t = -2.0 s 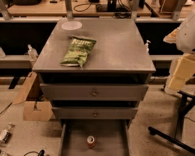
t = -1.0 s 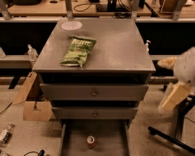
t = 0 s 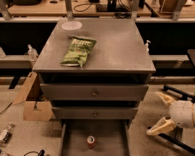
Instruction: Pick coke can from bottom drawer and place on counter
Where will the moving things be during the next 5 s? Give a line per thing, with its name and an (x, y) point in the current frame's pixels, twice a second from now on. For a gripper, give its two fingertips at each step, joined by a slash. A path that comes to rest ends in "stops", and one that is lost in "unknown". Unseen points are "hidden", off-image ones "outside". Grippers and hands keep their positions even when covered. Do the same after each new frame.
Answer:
robot gripper with yellow fingers: (156, 93)/(147, 133) (152, 96)/(144, 134) (137, 105)/(127, 139) (123, 112)/(112, 143) (118, 116)/(108, 146) (113, 119)/(103, 148) (102, 125)/(93, 153) (94, 128)/(87, 155) (88, 129)/(82, 155) (87, 131)/(83, 149) (87, 132)/(84, 145)

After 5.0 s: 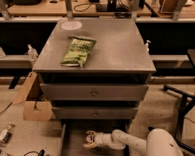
red coke can: (90, 141) (90, 141) (90, 142) (89, 143) (88, 144) (91, 142) (95, 135) (98, 125) (100, 119) (104, 111) (111, 96)
robot gripper with yellow fingers: (87, 132)/(84, 145) (86, 134)/(84, 145) (86, 135)/(84, 145) (85, 136)/(83, 147) (84, 136)/(83, 148) (87, 133)/(84, 146) (91, 126)/(87, 139) (95, 115)/(90, 128) (97, 109)/(91, 121) (100, 100)/(93, 112) (108, 84)/(99, 95)

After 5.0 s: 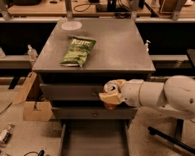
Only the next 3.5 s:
red coke can: (111, 96) (118, 69) (121, 42) (122, 31) (124, 39) (125, 45) (124, 47) (124, 46)
robot gripper with yellow fingers: (108, 84)/(99, 95) (114, 55)/(105, 66) (117, 28)/(108, 38) (119, 18)/(111, 26) (122, 27)/(115, 34) (124, 33)/(118, 39) (122, 35)/(116, 41) (122, 34)/(116, 40)

